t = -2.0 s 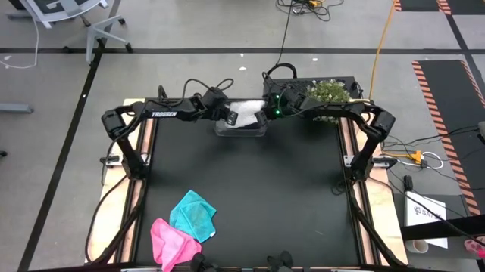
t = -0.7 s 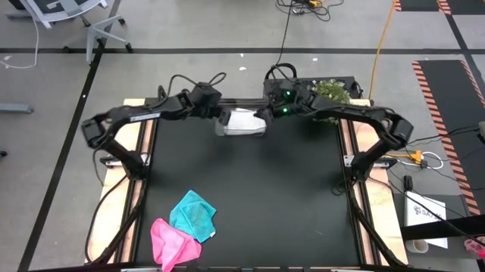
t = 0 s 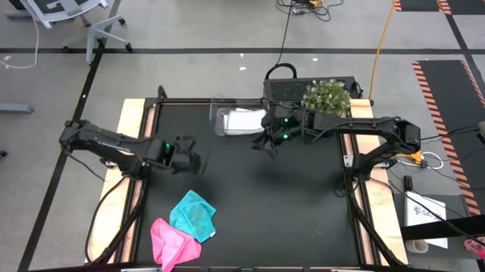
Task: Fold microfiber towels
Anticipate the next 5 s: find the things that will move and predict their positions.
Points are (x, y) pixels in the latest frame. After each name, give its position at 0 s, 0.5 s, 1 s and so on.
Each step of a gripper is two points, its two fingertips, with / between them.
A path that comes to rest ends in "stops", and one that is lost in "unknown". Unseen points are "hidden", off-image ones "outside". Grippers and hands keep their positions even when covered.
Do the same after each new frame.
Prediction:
teal microfiber towel: (193, 216) (193, 216) (193, 216) (193, 216) (194, 215) (195, 214) (199, 198) (230, 134) (227, 146) (229, 137) (233, 139)
robot's left gripper: (192, 153)/(199, 157) (185, 181)/(191, 186) (176, 196)/(180, 203) (181, 205)/(185, 211) (180, 206)/(185, 215) (191, 209)/(192, 210) (211, 174)/(211, 174) (221, 124)/(222, 124) (224, 123)/(224, 123) (230, 122)/(230, 122) (237, 126)/(237, 126)
robot's right gripper: (252, 147)/(253, 143) (254, 166)/(255, 161) (254, 165)/(254, 160) (254, 165)/(254, 160) (254, 165)/(254, 160) (254, 165)/(254, 160) (253, 165)/(254, 160) (246, 164)/(246, 164) (240, 164)/(241, 162) (227, 162)/(228, 159) (225, 154)/(226, 152)

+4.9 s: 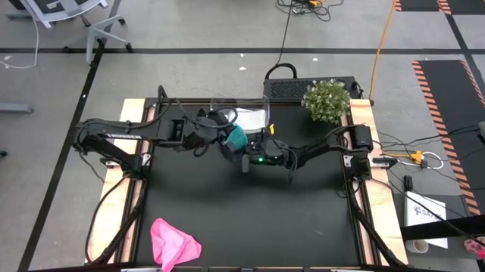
teal microfiber towel: (233, 139) (231, 140) (229, 142) (229, 142) (230, 142) (231, 141) (232, 144) (233, 148) (236, 152) (240, 156) (239, 155)
robot's left gripper: (236, 126)/(236, 126) (237, 127)/(237, 127) (234, 128)/(235, 129) (232, 129)/(233, 129) (235, 126)/(235, 126) (236, 126)/(237, 126) (237, 129)/(237, 129) (237, 136)/(237, 136) (244, 137)/(244, 137) (245, 137)/(245, 137) (237, 128)/(239, 132)
robot's right gripper: (225, 156)/(226, 154) (226, 151)/(226, 150) (226, 157)/(226, 157) (234, 160)/(234, 160) (237, 171)/(239, 169) (227, 162)/(229, 159) (226, 161)/(226, 159) (244, 166)/(244, 161) (248, 151)/(250, 144) (242, 155)/(242, 154) (239, 154)/(239, 154)

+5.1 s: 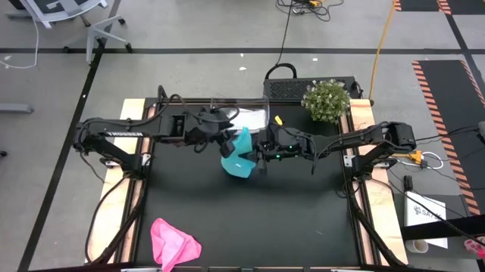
robot's left gripper: (234, 125)/(237, 130) (224, 136)/(228, 144) (219, 146)/(221, 154) (222, 145)/(225, 152) (222, 147)/(225, 155) (226, 148)/(229, 155) (227, 151)/(227, 151) (229, 149)/(229, 150) (230, 146)/(232, 151) (226, 146)/(228, 152) (226, 144)/(229, 150)

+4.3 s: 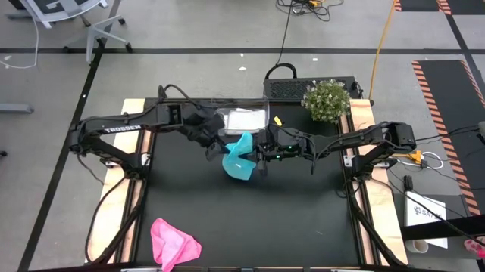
robot's left gripper: (228, 147)/(230, 153) (227, 147)/(229, 152) (225, 141)/(227, 146) (225, 146)/(227, 151) (233, 145)/(234, 148) (233, 146)/(233, 146) (234, 145)/(234, 145) (232, 141)/(233, 144) (229, 150)/(229, 154) (231, 148)/(231, 153) (231, 157)/(230, 161)

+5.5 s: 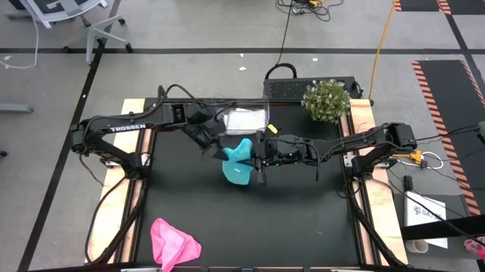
teal microfiber towel: (238, 162) (237, 162) (237, 164) (237, 163) (236, 164) (237, 163) (238, 163) (239, 160) (242, 156) (248, 153) (249, 156)
robot's left gripper: (228, 158)/(228, 160) (228, 158)/(228, 159) (228, 153)/(228, 156) (227, 152)/(227, 155) (228, 155)/(228, 158) (229, 157)/(229, 160) (232, 157)/(232, 157) (236, 150)/(236, 150) (238, 150)/(238, 150) (238, 157)/(238, 158) (246, 141)/(246, 141)
robot's right gripper: (237, 160)/(237, 160) (238, 161)/(238, 161) (238, 162)/(238, 162) (238, 164)/(238, 164) (237, 162)/(237, 162) (237, 161)/(237, 161) (237, 161)/(237, 161) (239, 159)/(239, 158) (243, 156)/(244, 151) (254, 145)/(256, 140) (254, 154)/(256, 149)

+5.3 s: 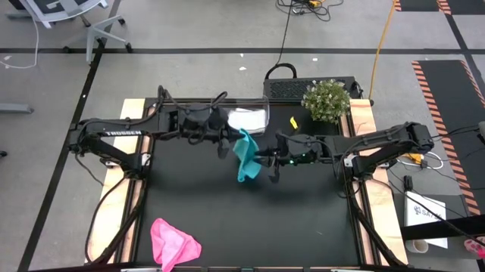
teal microfiber towel: (247, 155) (251, 150) (248, 153) (248, 152) (248, 152) (247, 155) (248, 146) (251, 139) (250, 157) (252, 143) (252, 134)
robot's left gripper: (245, 136)/(245, 136) (245, 135)/(245, 135) (244, 136)/(244, 137) (244, 136)/(244, 136) (244, 136)/(244, 136) (243, 138)/(243, 138) (233, 141)/(233, 141) (219, 136)/(219, 136) (214, 141)/(214, 141) (218, 135)/(218, 135) (216, 119)/(216, 119)
robot's right gripper: (253, 159)/(255, 154) (260, 166)/(262, 162) (265, 163)/(267, 159) (262, 165)/(265, 161) (260, 162)/(264, 154) (259, 164)/(262, 161) (275, 141)/(275, 141) (277, 130)/(277, 130) (282, 140)/(282, 140) (285, 126)/(285, 126) (286, 123)/(286, 123)

